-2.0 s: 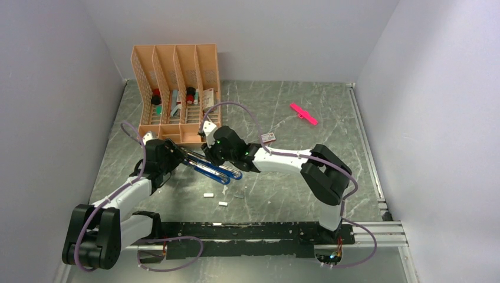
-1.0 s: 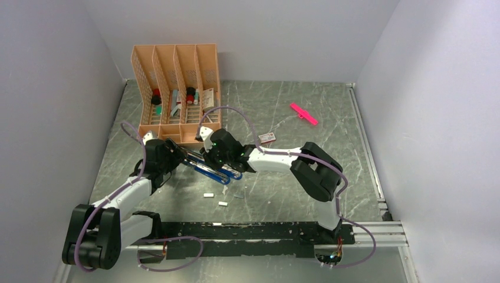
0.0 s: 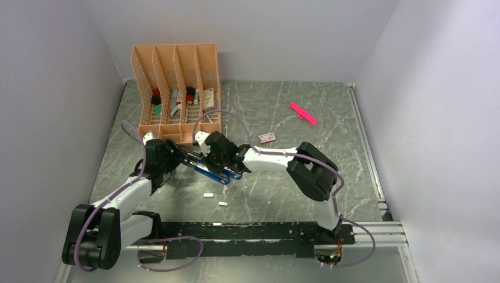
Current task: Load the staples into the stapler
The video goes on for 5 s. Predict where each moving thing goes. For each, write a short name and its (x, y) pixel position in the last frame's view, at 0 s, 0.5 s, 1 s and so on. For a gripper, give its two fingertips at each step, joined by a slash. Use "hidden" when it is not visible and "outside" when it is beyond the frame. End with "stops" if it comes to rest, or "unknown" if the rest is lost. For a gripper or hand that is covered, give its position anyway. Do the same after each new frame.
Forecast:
silver staple strip: (223, 204) (223, 204) (223, 204) (223, 204) (223, 204) (223, 204) (223, 204) (223, 204) (223, 203) (223, 194) (222, 175)
robot's right gripper: (208, 168)/(211, 166) (213, 172)/(215, 169) (217, 174)/(219, 172) (214, 175)/(217, 170) (219, 196)/(220, 190) (222, 205)/(223, 198) (224, 207)/(225, 200) (223, 207)/(224, 201) (223, 205)/(223, 203) (217, 193)/(218, 190) (214, 174)/(215, 171)

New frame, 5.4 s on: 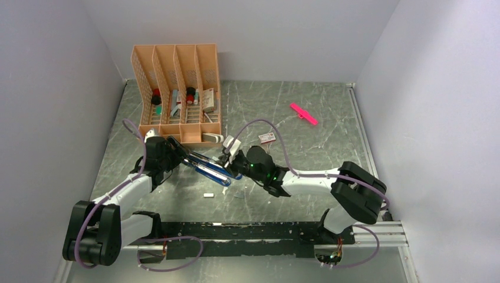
robot's right gripper: (216, 160)/(218, 158) (218, 154)/(220, 152) (210, 165)/(212, 164) (212, 169)/(213, 167) (212, 171)/(213, 170) (211, 172)/(213, 170) (211, 173)/(212, 171) (211, 173)/(212, 171) (210, 175)/(213, 170) (213, 175)/(216, 170) (212, 166)/(216, 162)

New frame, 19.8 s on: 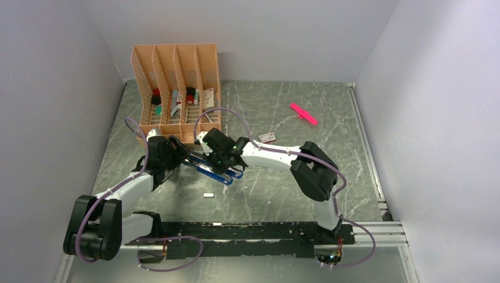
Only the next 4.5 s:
silver staple strip: (209, 195) (209, 195) (209, 195) (208, 195) (207, 194) (205, 193) (196, 188) stops
robot's right gripper: (215, 172)/(216, 170) (216, 173)/(217, 171) (216, 174)/(217, 172) (217, 172)/(219, 170) (202, 186)/(203, 184) (197, 188)/(198, 186) stops

